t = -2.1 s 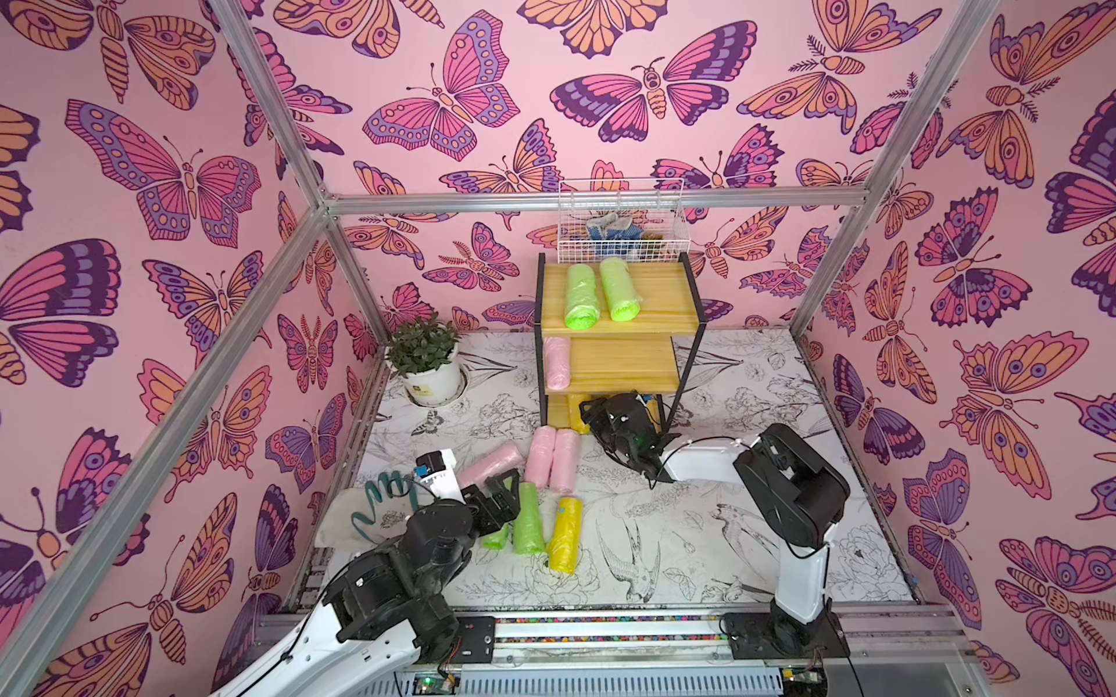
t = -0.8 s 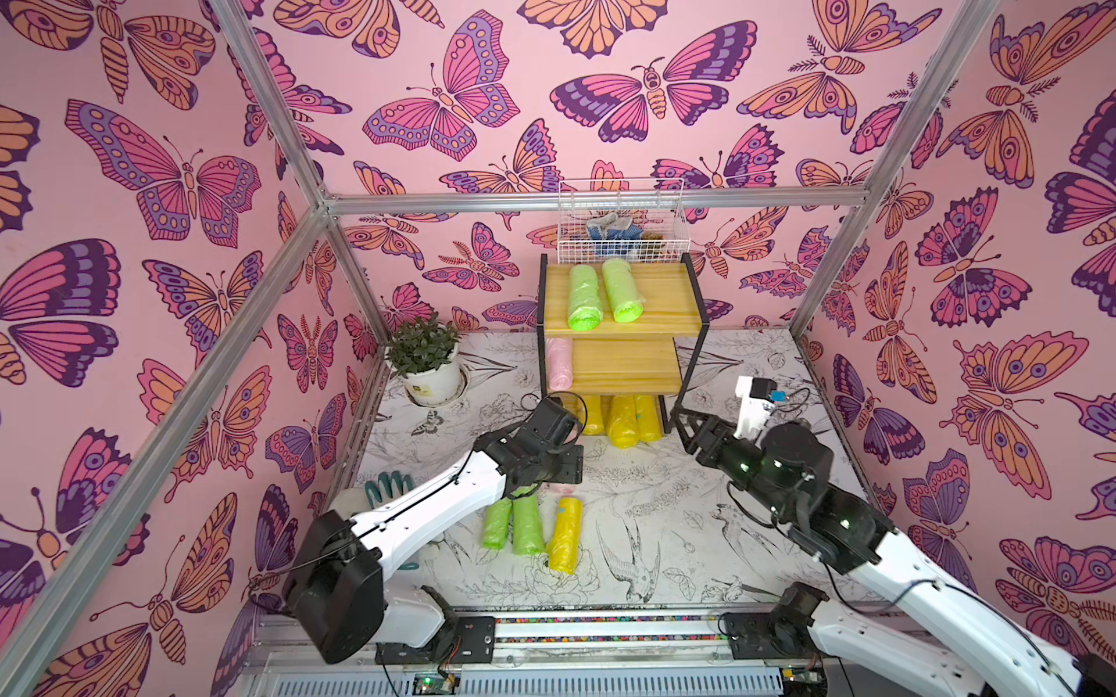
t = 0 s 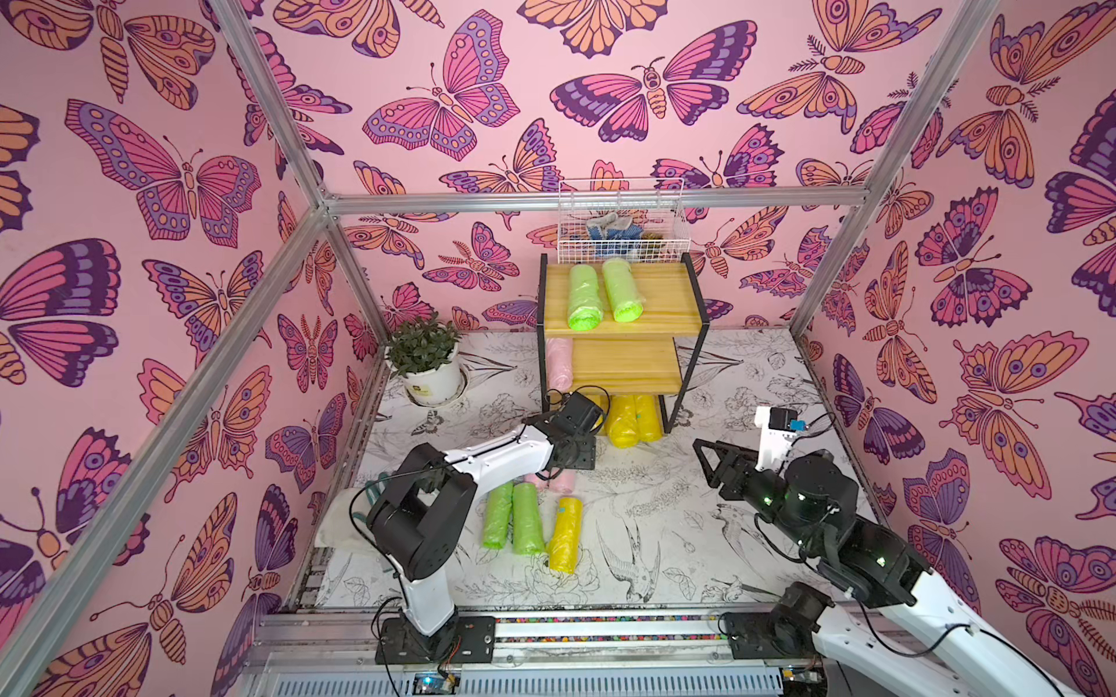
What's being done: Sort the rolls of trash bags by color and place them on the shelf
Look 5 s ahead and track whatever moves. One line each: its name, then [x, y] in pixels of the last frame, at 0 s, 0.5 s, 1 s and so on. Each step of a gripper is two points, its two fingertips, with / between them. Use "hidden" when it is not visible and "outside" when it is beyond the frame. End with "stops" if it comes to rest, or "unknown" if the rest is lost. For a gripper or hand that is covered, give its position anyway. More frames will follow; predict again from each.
pink trash bag roll: [565, 460] [565, 460] [565, 458] [560, 446] [556, 455] [555, 450] [556, 453] [595, 433] [603, 401] [603, 366] [584, 364]
robot's left gripper: [559, 454]/[589, 456] [556, 461]/[580, 461] [560, 452]/[576, 451] [559, 447]/[573, 441] [560, 453]/[566, 445] [560, 447]/[563, 438] [561, 450]/[564, 441] [555, 471]/[569, 447] [508, 495]/[535, 482] stops
robot's right gripper: [694, 442]/[714, 445] [693, 447]/[713, 449] [693, 447]/[713, 450] [654, 450]/[678, 456] [579, 485]/[596, 487] [568, 474]/[581, 477] [562, 475]/[567, 477] [590, 462]/[598, 464] [599, 418]/[610, 421] [593, 380]/[604, 385] [576, 376]/[586, 382]

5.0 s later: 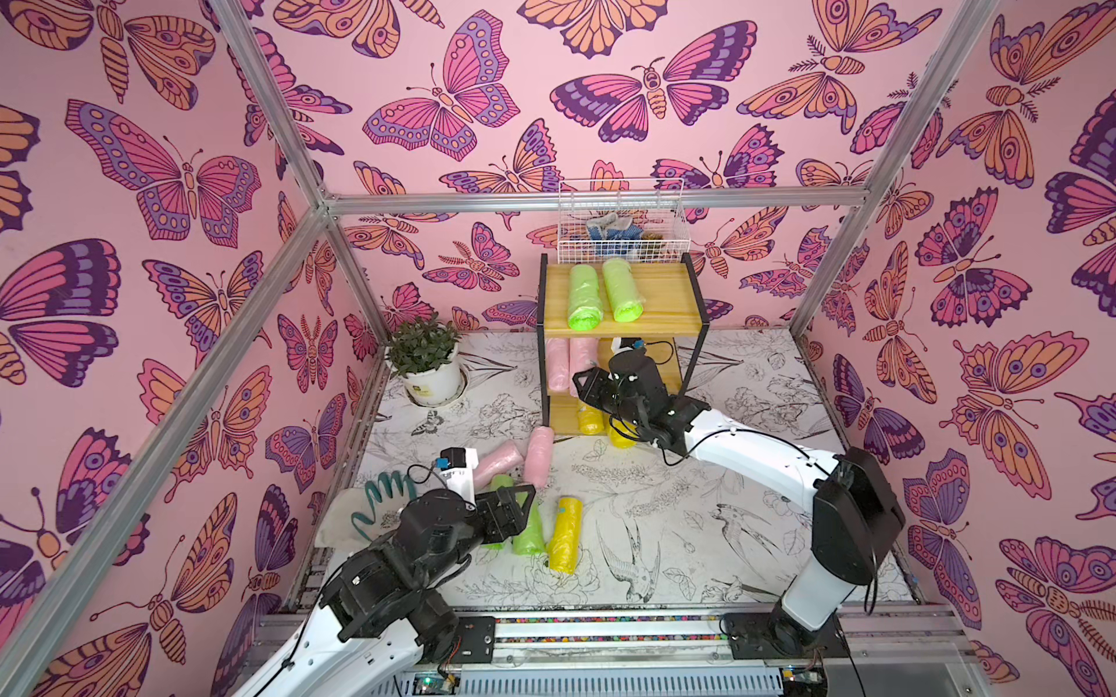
yellow trash bag roll: [565, 533] [565, 533] [565, 533] [565, 533] [565, 533] [565, 533] [565, 533] [565, 533] [568, 524] [578, 500] [575, 485]
robot's left gripper: [499, 496]/[533, 489] [499, 494]/[535, 488] [499, 494]/[538, 488] [504, 493]/[547, 488] [526, 500]/[566, 498] [547, 517]/[583, 518] [548, 522]/[583, 524] [550, 523]/[586, 526] [564, 523]/[578, 524] [572, 493]/[588, 492] [574, 483]/[584, 478]
robot's right gripper: [576, 376]/[586, 382] [581, 370]/[592, 376] [579, 366]/[601, 377] [600, 388]/[623, 399] [628, 426]/[651, 431] [664, 448]/[693, 452] [683, 464]/[719, 470] [683, 468]/[719, 473] [684, 470]/[718, 474] [698, 466]/[737, 471] [608, 472]/[637, 476]

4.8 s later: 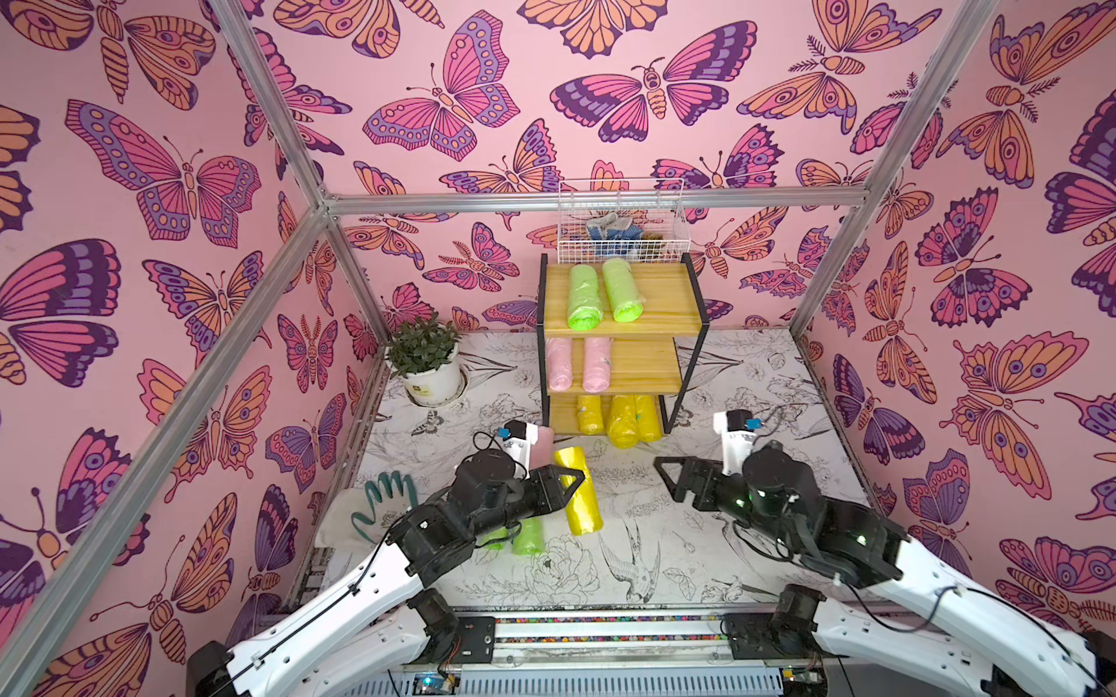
yellow trash bag roll: [577, 490] [572, 477] [567, 470] [562, 468] [560, 472] [571, 466] [569, 439] [568, 416] stops
robot's left gripper: [570, 479]/[582, 476] [567, 467]/[575, 461] [556, 464]/[563, 456] [552, 461]/[559, 453] [549, 463]/[561, 450] [517, 470]/[550, 457] [486, 482]/[523, 473] [471, 484]/[512, 479] stops
robot's right gripper: [654, 461]/[688, 465] [577, 492]/[604, 493] [570, 488]/[587, 492] [567, 488]/[578, 492] [564, 489]/[570, 490] [585, 487]/[592, 489] [563, 460]/[569, 465] [567, 419]/[571, 424] [556, 409]/[561, 415] [559, 404]/[563, 410] [562, 413]/[567, 419]

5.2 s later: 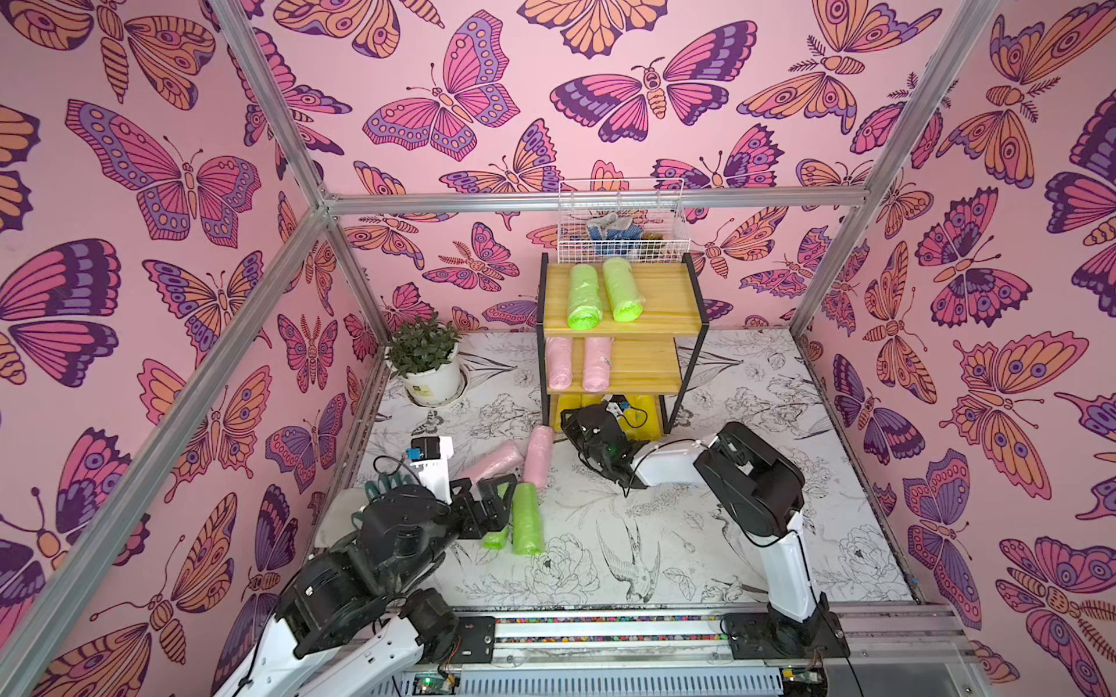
robot's left gripper: [471, 482]/[515, 478] [473, 484]/[518, 481] [485, 491]/[531, 489] [496, 495]/[540, 491] [518, 468]/[557, 465] [525, 460]/[560, 457] [528, 443]/[561, 440] [529, 447]/[556, 445] [534, 449]/[545, 447] [526, 436]/[536, 432] [517, 434]/[524, 427]
robot's right gripper: [563, 411]/[570, 421] [562, 403]/[573, 418] [567, 418]/[580, 433] [567, 413]/[582, 425] [602, 439]/[624, 446] [643, 453]/[666, 458] [655, 460]/[678, 464] [656, 461]/[679, 466] [657, 463]/[681, 467] [651, 463]/[682, 464] [578, 474]/[607, 477]

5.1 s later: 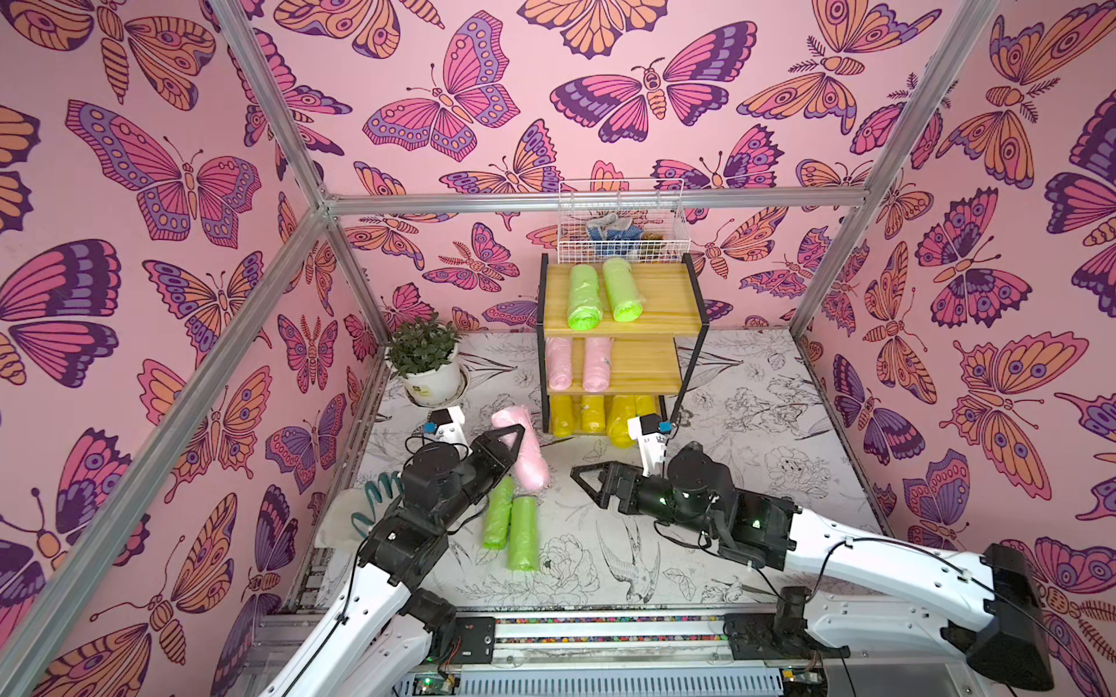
pink trash bag roll: [521, 448] [520, 451] [520, 451] [520, 451] [553, 441] [593, 426] [643, 398] [628, 377] [625, 365] stops
robot's left gripper: [516, 436]/[522, 428] [518, 442]/[521, 433] [519, 441]/[521, 432] [519, 442]/[521, 433] [518, 452]/[524, 423] [509, 454]/[525, 426] [506, 471]/[533, 448] [502, 478]/[531, 458] [497, 482]/[530, 464] stops
robot's right gripper: [572, 472]/[599, 476] [537, 476]/[561, 482] [525, 474]/[547, 479] [526, 475]/[538, 478] [531, 476]/[541, 478] [600, 451]/[611, 453] [643, 421]/[656, 426] [621, 391]/[634, 397] [619, 379]/[632, 385] [619, 374]/[632, 380] [615, 372]/[641, 384]

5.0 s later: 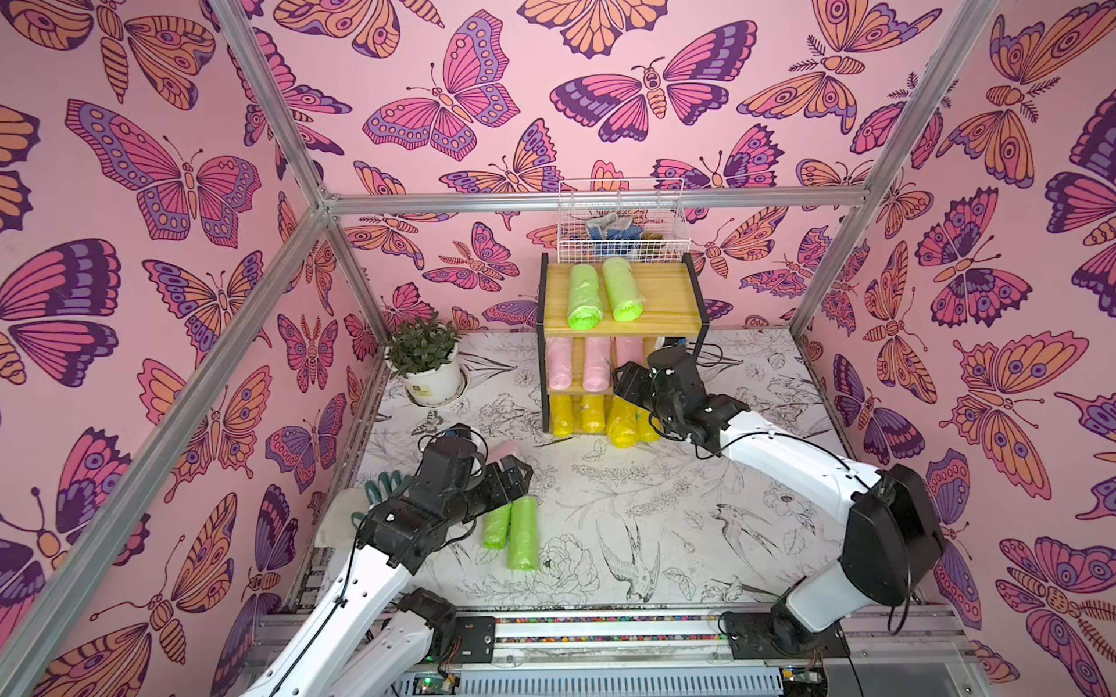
green trash bag roll: [523, 531] [523, 531] [523, 531] [523, 531] [525, 532] [528, 533] [541, 517] [553, 488] [558, 471] stops
robot's left gripper: [495, 488]/[531, 470] [505, 502]/[541, 487] [507, 518]/[546, 509] [509, 522]/[542, 518] [514, 521]/[544, 518] [520, 526]/[542, 524] [534, 515]/[554, 512] [548, 470]/[563, 462] [552, 459]/[562, 448] stops
robot's right gripper: [615, 371]/[640, 383] [627, 375]/[652, 387] [621, 435]/[646, 440] [627, 460]/[653, 463] [625, 463]/[650, 466] [630, 463]/[654, 466] [643, 466]/[674, 470] [632, 453]/[669, 455] [575, 480]/[601, 482] [561, 486]/[582, 487] [557, 487]/[574, 488]

